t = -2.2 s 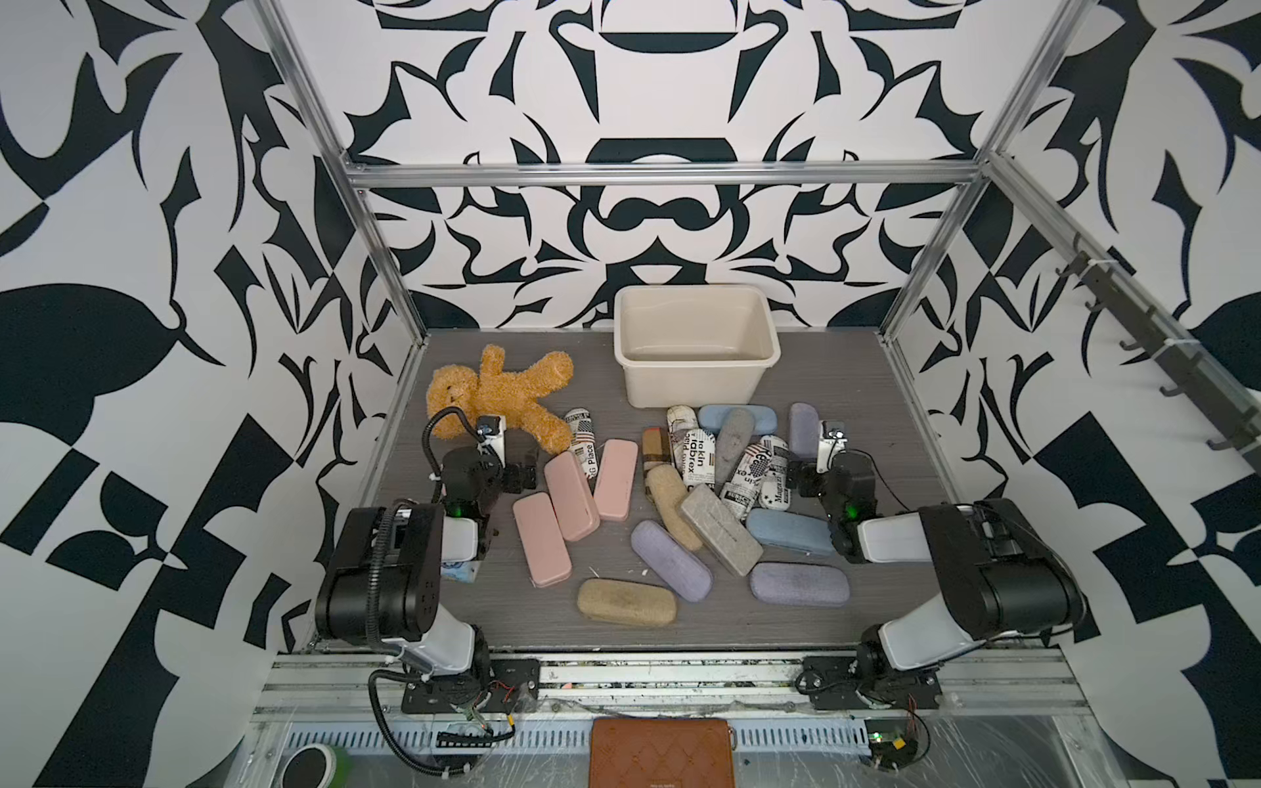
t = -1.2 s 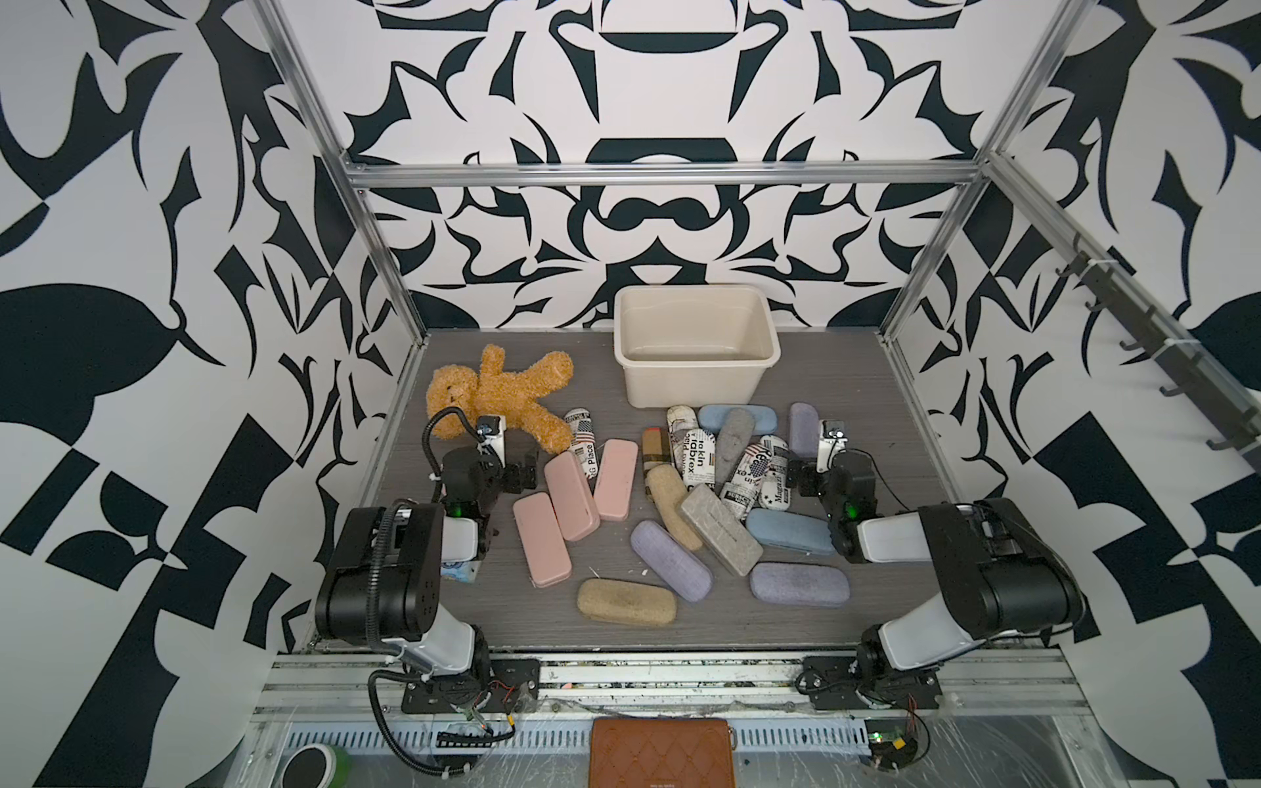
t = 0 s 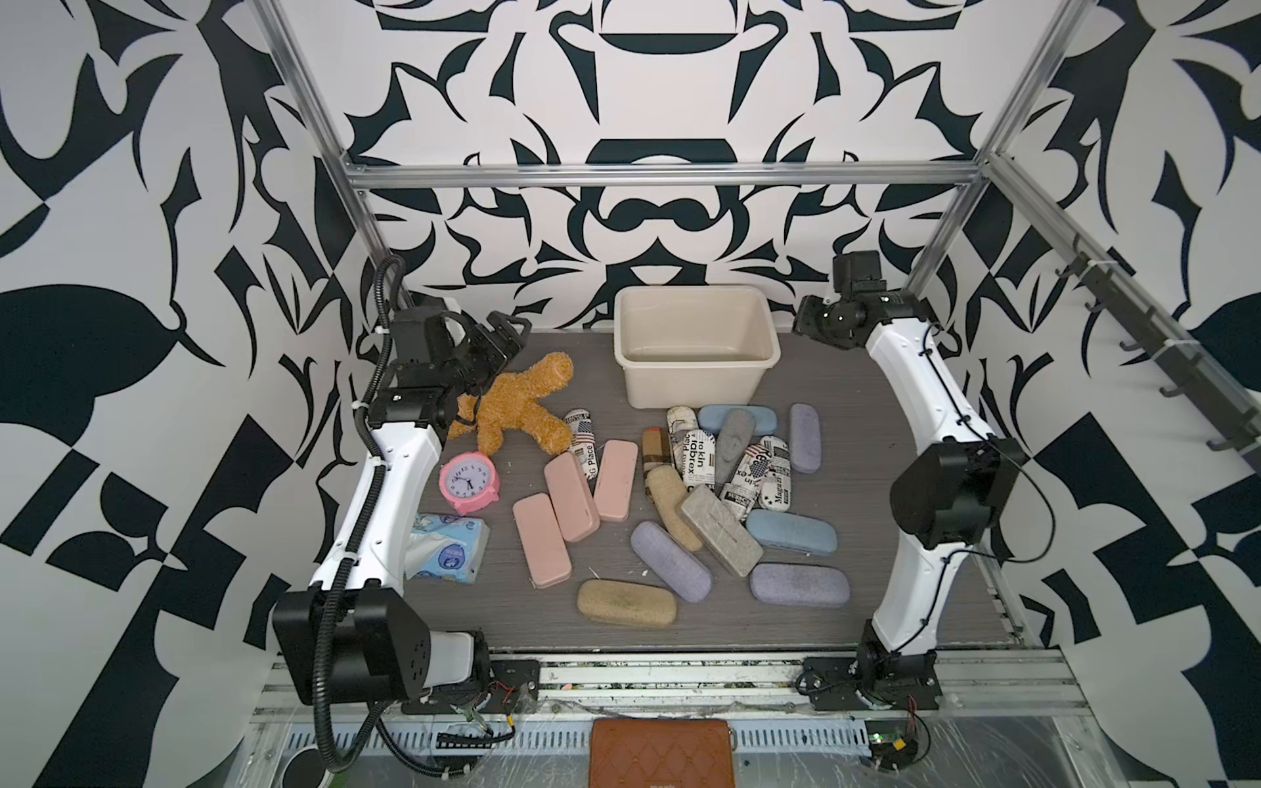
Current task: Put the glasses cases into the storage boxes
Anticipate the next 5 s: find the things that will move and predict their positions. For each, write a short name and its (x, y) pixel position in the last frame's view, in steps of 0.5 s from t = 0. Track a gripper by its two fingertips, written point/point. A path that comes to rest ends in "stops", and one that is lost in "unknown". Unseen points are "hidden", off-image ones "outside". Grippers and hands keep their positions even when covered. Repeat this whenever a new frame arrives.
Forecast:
cream storage box: (696, 345) (687, 345) (672, 345) (669, 349) stops
left gripper: (504, 313)/(530, 329) (533, 344)/(554, 363) (552, 355)/(567, 378) (554, 355)/(570, 377) (557, 355)/(573, 376) (558, 355)/(575, 376) (558, 355)/(576, 376) (549, 357)/(569, 375) stops
right gripper: (796, 315)/(808, 335) (769, 331)/(779, 348) (745, 345)/(753, 357) (742, 349)/(751, 361) (739, 354)/(749, 366) (748, 376)/(759, 394) (705, 473)/(723, 494) (630, 564)/(652, 590) (613, 588)/(623, 625) (621, 586)/(621, 626) (627, 583)/(621, 623)

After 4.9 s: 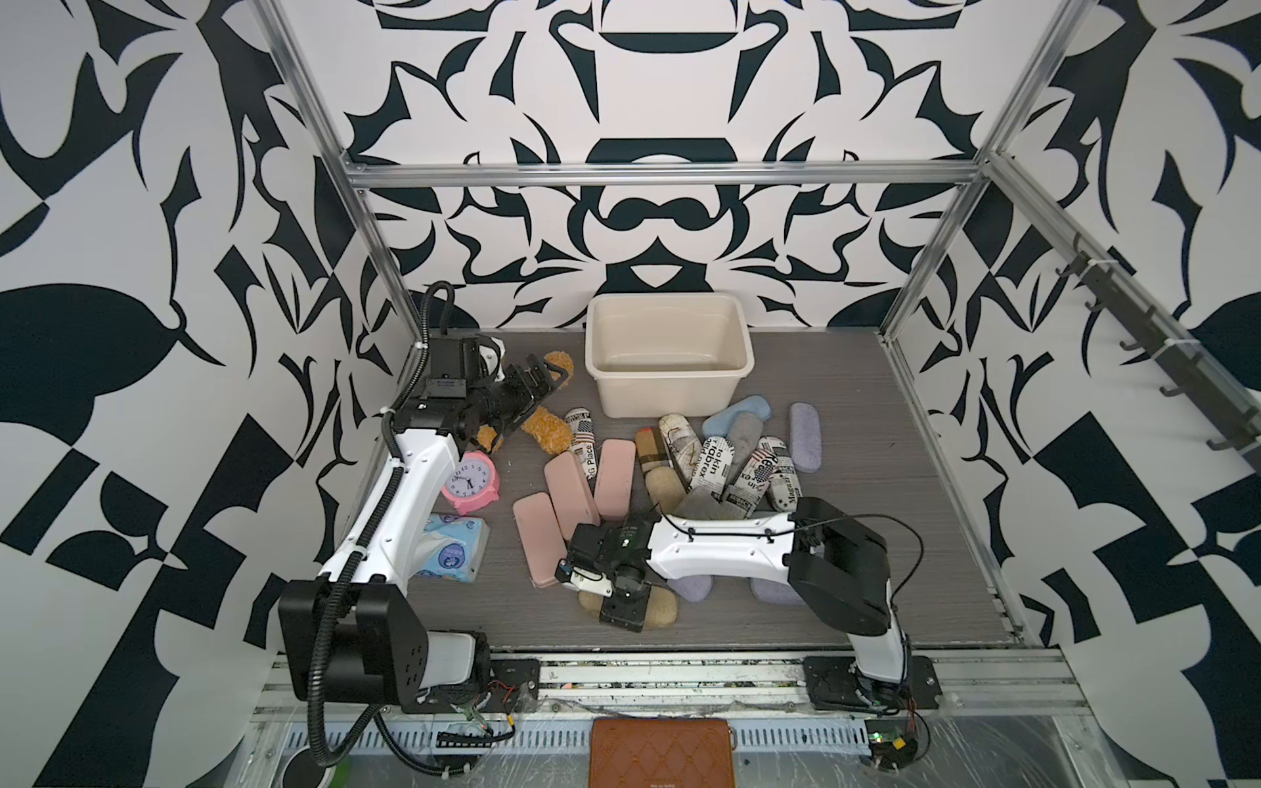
tan glasses case: (627, 601) (627, 595) (646, 384) (703, 307) (697, 346) (700, 355) (703, 364) stops
right gripper: (627, 585)/(621, 626) (628, 577)/(621, 615) (636, 400)/(664, 386) (690, 316)/(717, 316) (678, 351)/(706, 351) (672, 346)/(701, 345) (666, 341)/(696, 339) (621, 473)/(650, 492) (635, 535)/(667, 529) (649, 589)/(681, 561) (647, 581)/(675, 552)

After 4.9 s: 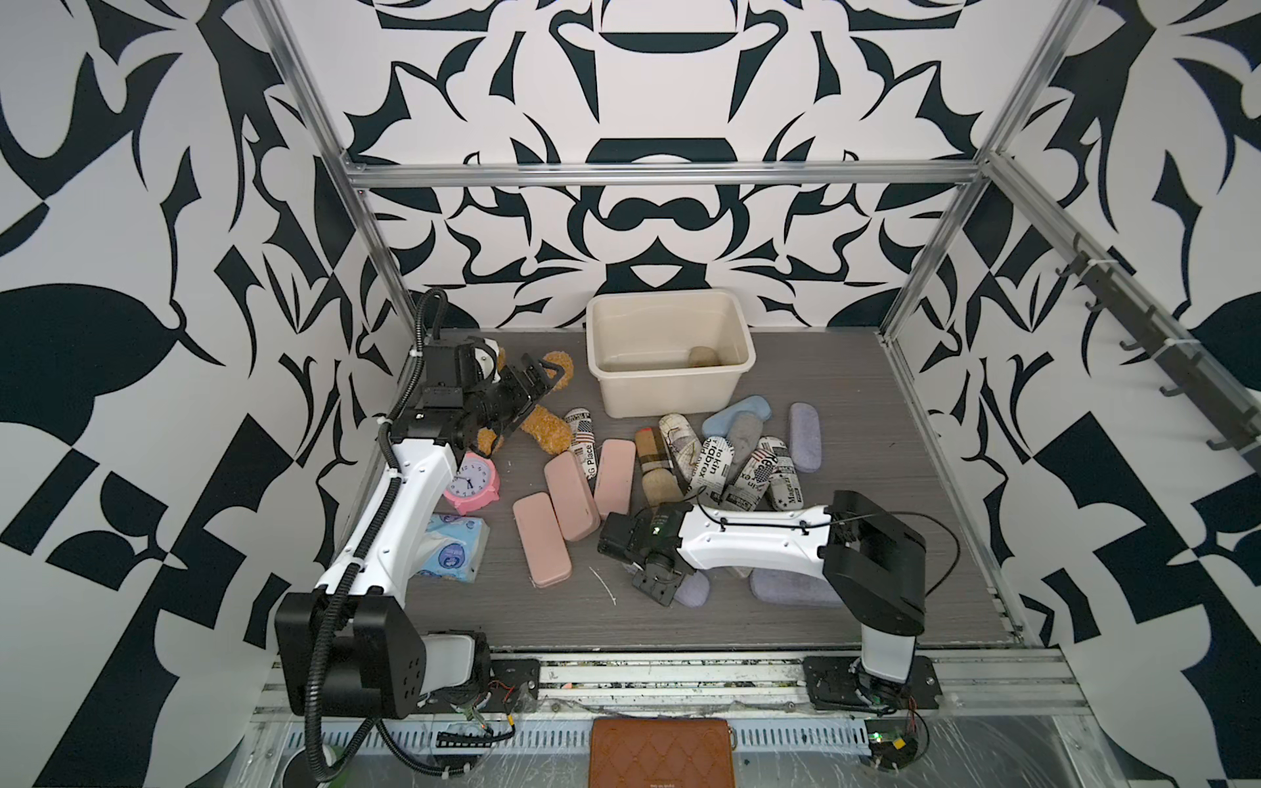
purple glasses case: (668, 567) (634, 494) (697, 329) (687, 339) (679, 355) stops
left gripper: (534, 355)/(558, 370) (538, 357)/(562, 372) (554, 362)/(573, 382) (561, 365)/(582, 385) (564, 366)/(585, 386) (565, 367)/(586, 387) (574, 371)/(597, 391) (597, 377)/(622, 400) (607, 376)/(634, 400) stops
right gripper: (650, 591)/(678, 561) (628, 516)/(656, 491) (686, 351)/(711, 345) (674, 352)/(700, 349) (667, 359)/(695, 357) (667, 348)/(699, 346) (700, 349)/(732, 348) (774, 389)/(807, 392) (786, 429)/(824, 437) stops

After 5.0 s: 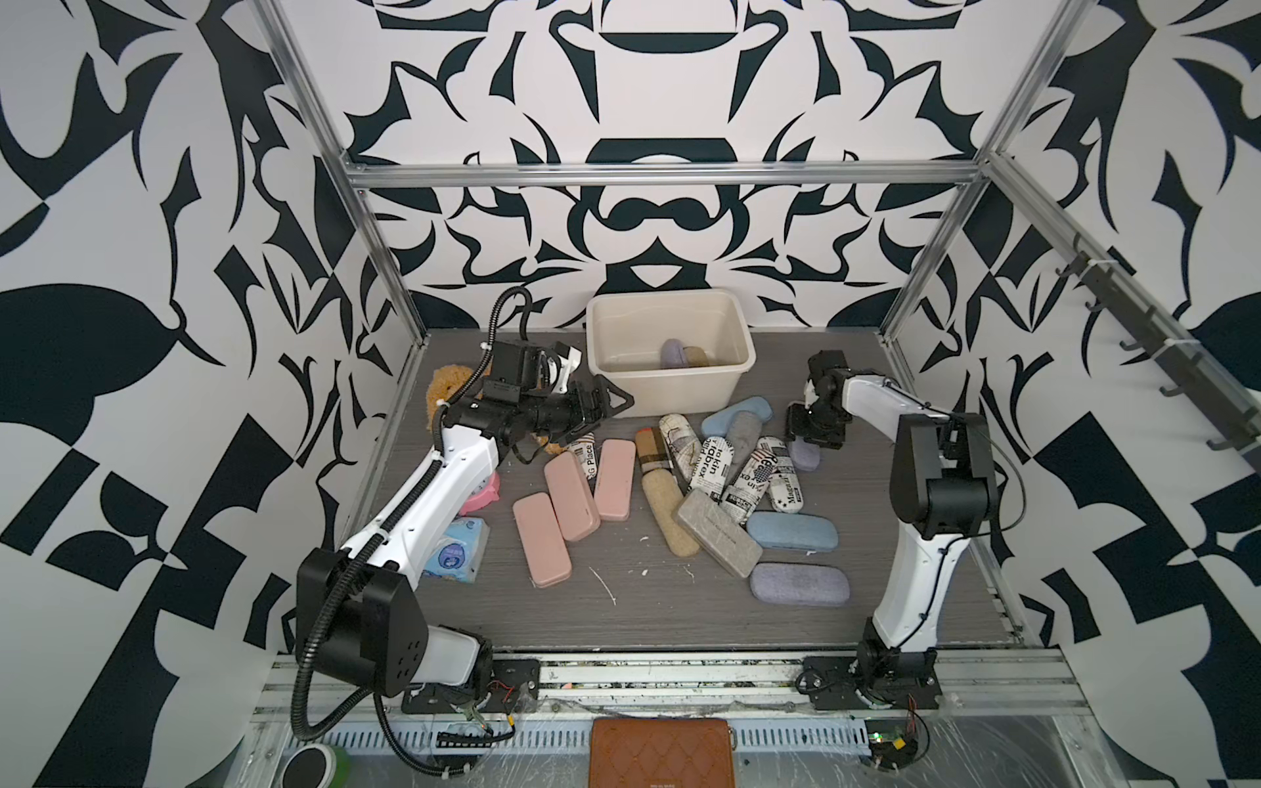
purple glasses case: (804, 435) (770, 343) (705, 294) (678, 329) (638, 357) (619, 370) (619, 370) (619, 370) (630, 368) (623, 374) (613, 380)
left gripper: (607, 376)/(634, 400) (598, 374)/(624, 398) (562, 367)/(584, 388) (555, 368)/(578, 388) (553, 368)/(576, 388) (558, 361)/(579, 378) (589, 309)/(609, 333) (593, 331)/(605, 353) (591, 341)/(599, 366) (587, 341)/(597, 366) (577, 349)/(589, 372)
right gripper: (788, 429)/(820, 435) (755, 353)/(786, 354) (691, 312)/(719, 312) (666, 342)/(694, 342) (656, 351)/(687, 351) (666, 311)/(699, 311) (733, 309)/(759, 313) (731, 345)/(755, 353) (747, 357)/(763, 366) (741, 361)/(757, 370) (723, 355)/(745, 364)

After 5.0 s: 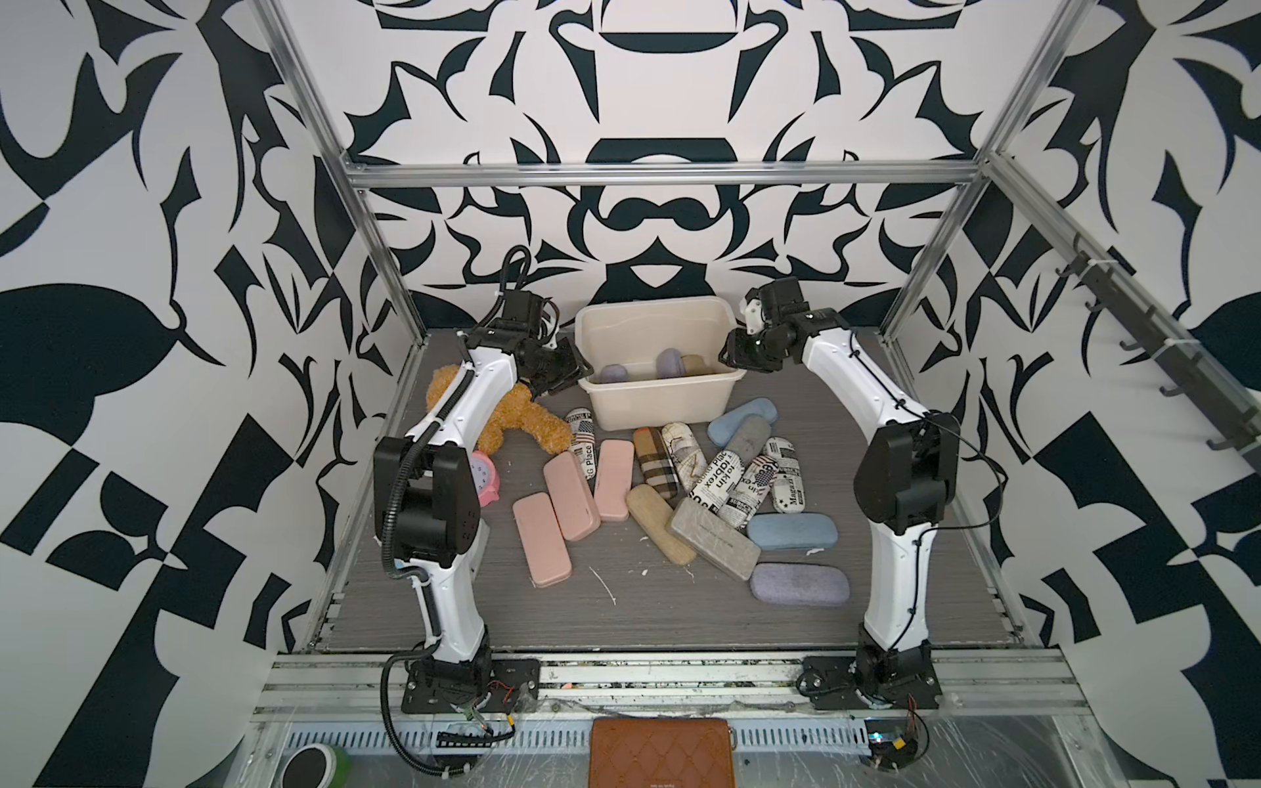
newspaper-print glasses case: (782, 475) (782, 475) (782, 475) (786, 474) (792, 468) (808, 458) (765, 352) (700, 346) (699, 359) stops
right gripper: (723, 355)/(745, 364) (758, 424)/(782, 434) (793, 494)/(820, 504) (777, 489)/(806, 495) (779, 481)/(809, 486) (792, 471)/(822, 475) (749, 374)/(779, 377) (682, 361)/(712, 359) (682, 368)/(711, 366) (680, 368)/(715, 366) (684, 331)/(717, 331)

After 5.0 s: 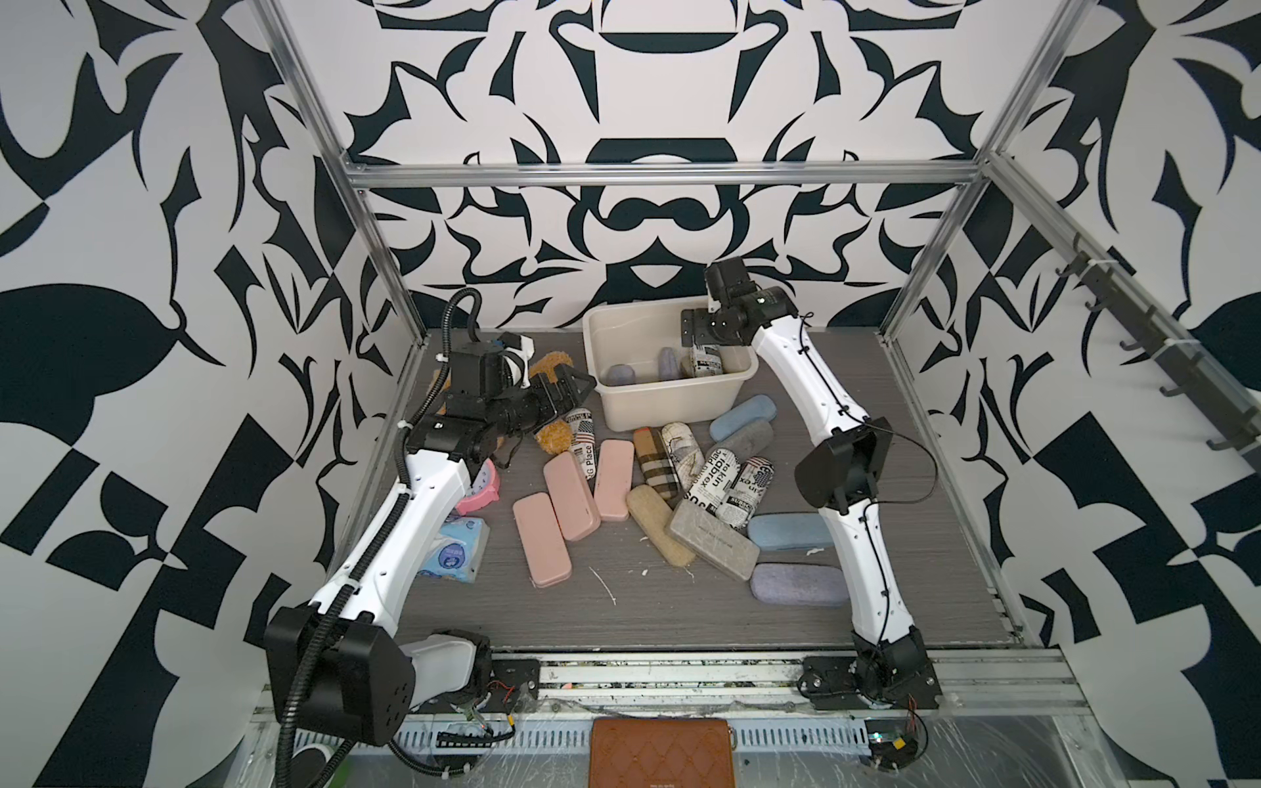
blue glasses case: (792, 530) (792, 530) (792, 530) (795, 527) (802, 519) (809, 511) (812, 508) (811, 508) (810, 508) (776, 419) (721, 333)
left gripper: (567, 364)/(595, 382) (587, 373)/(613, 392) (602, 380)/(629, 403) (605, 380)/(634, 404) (605, 380)/(634, 404) (605, 380)/(634, 404) (605, 380)/(634, 404) (605, 380)/(634, 404) (605, 380)/(634, 404) (594, 377)/(621, 398) (577, 372)/(601, 390)
right gripper: (684, 331)/(717, 331) (718, 369)/(752, 369) (785, 485)/(818, 491) (783, 513)/(816, 522) (784, 487)/(818, 498) (786, 460)/(819, 474) (787, 477)/(823, 487) (789, 501)/(826, 507) (790, 506)/(826, 512) (759, 427)/(791, 431) (707, 351)/(737, 351)

